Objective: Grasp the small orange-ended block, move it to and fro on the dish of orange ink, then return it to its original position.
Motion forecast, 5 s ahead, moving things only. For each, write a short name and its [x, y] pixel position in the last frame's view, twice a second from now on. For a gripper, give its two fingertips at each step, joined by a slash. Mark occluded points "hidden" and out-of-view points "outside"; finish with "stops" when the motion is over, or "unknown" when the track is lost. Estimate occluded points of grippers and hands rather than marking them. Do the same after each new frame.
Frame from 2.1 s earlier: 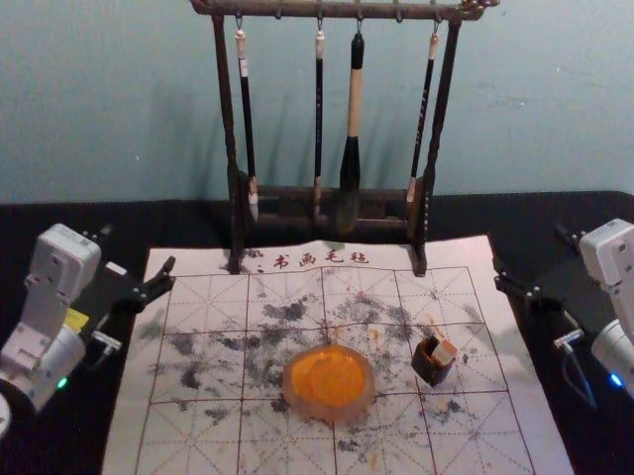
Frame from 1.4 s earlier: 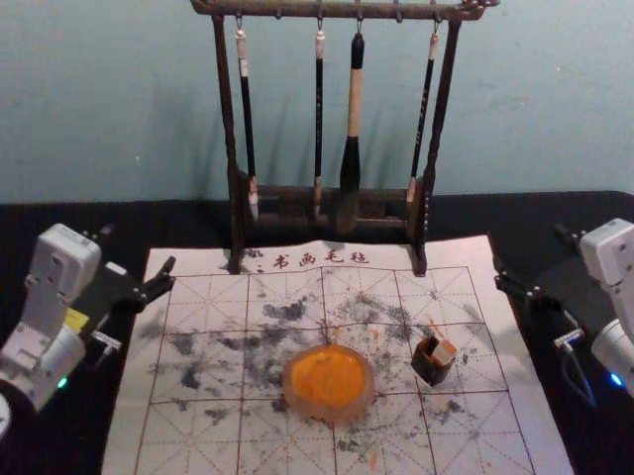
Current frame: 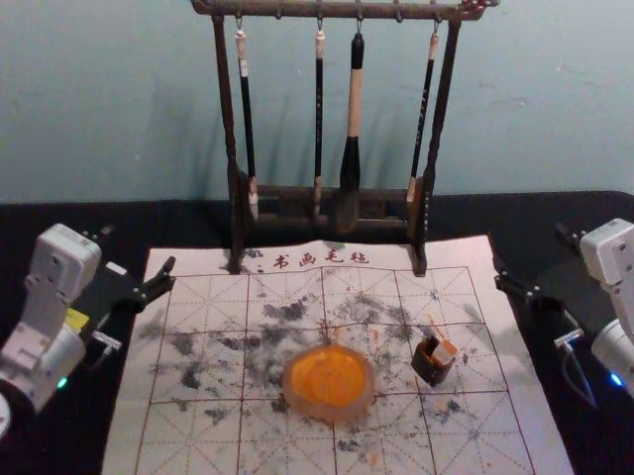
robot's right gripper: [499, 258]/[556, 227] [503, 252]/[560, 221] [493, 266]/[548, 230] [450, 326]/[497, 280] [426, 354]/[467, 309] [425, 357]/[467, 314] [426, 362]/[467, 319] [428, 365]/[469, 323] [429, 363]/[467, 324] [437, 353]/[458, 332] [448, 346]/[453, 341]

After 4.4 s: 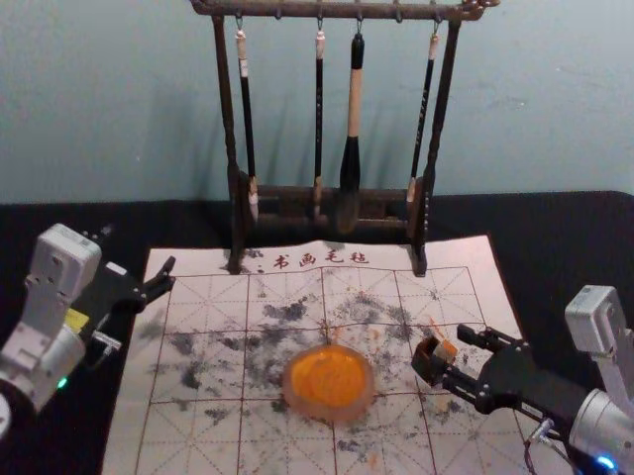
small orange-ended block: [438, 360] [439, 359] [439, 358] [441, 354] [445, 339] [441, 313] [400, 318] [357, 348] [340, 365] [336, 365] [333, 360]
robot's right gripper: [435, 355]/[460, 329] [447, 346]/[453, 340] [448, 346]/[453, 341] [450, 343]/[455, 338] [454, 328]/[459, 323] [461, 297]/[466, 292] [405, 305]/[409, 299] [354, 342]/[358, 335] [340, 357]/[343, 349] [331, 366]/[334, 359] [327, 366]/[330, 358]

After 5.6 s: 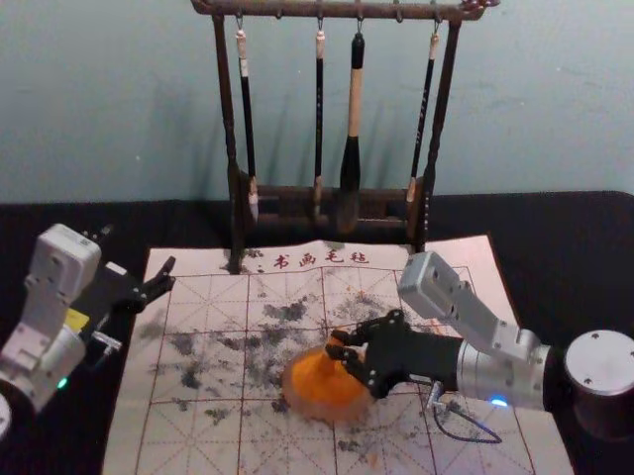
small orange-ended block: [331, 353] [351, 348] [359, 364] [350, 365] [341, 365] [333, 366] [343, 352] [350, 364] [346, 384] [335, 376] [332, 366]
robot's right gripper: [331, 344]/[334, 337] [352, 338]/[355, 332] [357, 357]/[360, 350] [344, 373]/[347, 366] [330, 379]/[332, 372] [329, 360]/[332, 353] [342, 344]/[345, 338] [352, 355]/[354, 348] [344, 379]/[346, 371] [328, 374]/[330, 367] [328, 360]/[330, 353]

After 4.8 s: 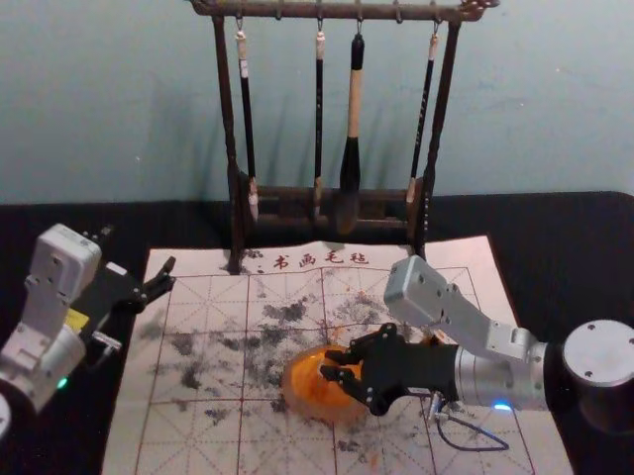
small orange-ended block: [329, 371] [337, 357] [356, 363] [349, 376] [342, 379] [340, 368] [348, 357] [363, 367] [355, 377] [351, 372] [358, 358]
robot's right gripper: [325, 367]/[328, 359] [338, 350]/[340, 343] [356, 354]/[358, 347] [352, 373]/[354, 365] [336, 378]/[339, 371] [338, 359]/[340, 351] [350, 350]/[353, 343] [363, 359]/[366, 352] [354, 368]/[357, 360] [351, 364]/[353, 357] [359, 349]/[362, 342]

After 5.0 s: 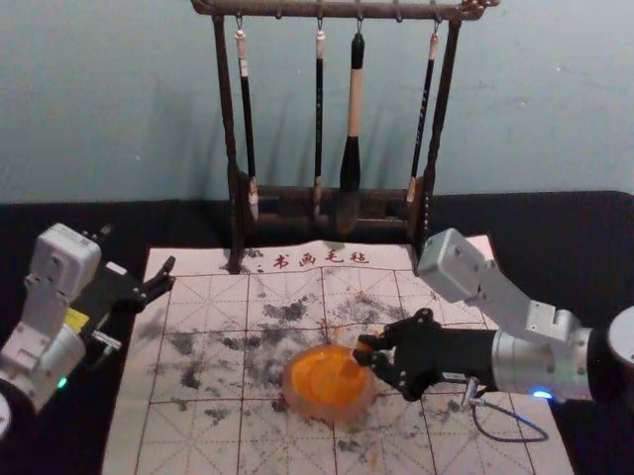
small orange-ended block: [358, 358] [394, 336] [426, 330] [445, 333] [446, 337] [443, 342] [440, 348] [438, 353] stops
robot's right gripper: [359, 349]/[362, 342] [397, 321]/[400, 315] [435, 316]/[438, 310] [452, 322]/[456, 316] [453, 326]/[457, 320] [449, 332]/[453, 326] [444, 338]/[448, 332] [441, 344]/[444, 338] stops

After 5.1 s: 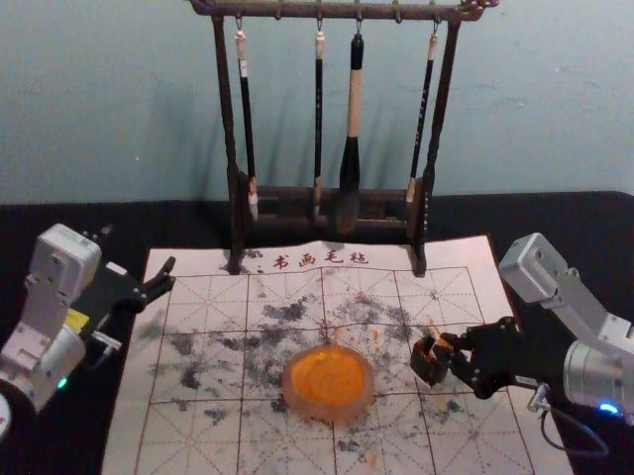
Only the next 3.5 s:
robot's right gripper: [439, 348]/[443, 341] [429, 359]/[447, 331] [423, 370]/[454, 320] [422, 367]/[454, 316] [453, 271]/[507, 235] [497, 294]/[557, 269] [497, 304]/[556, 280] [496, 303]/[555, 280]

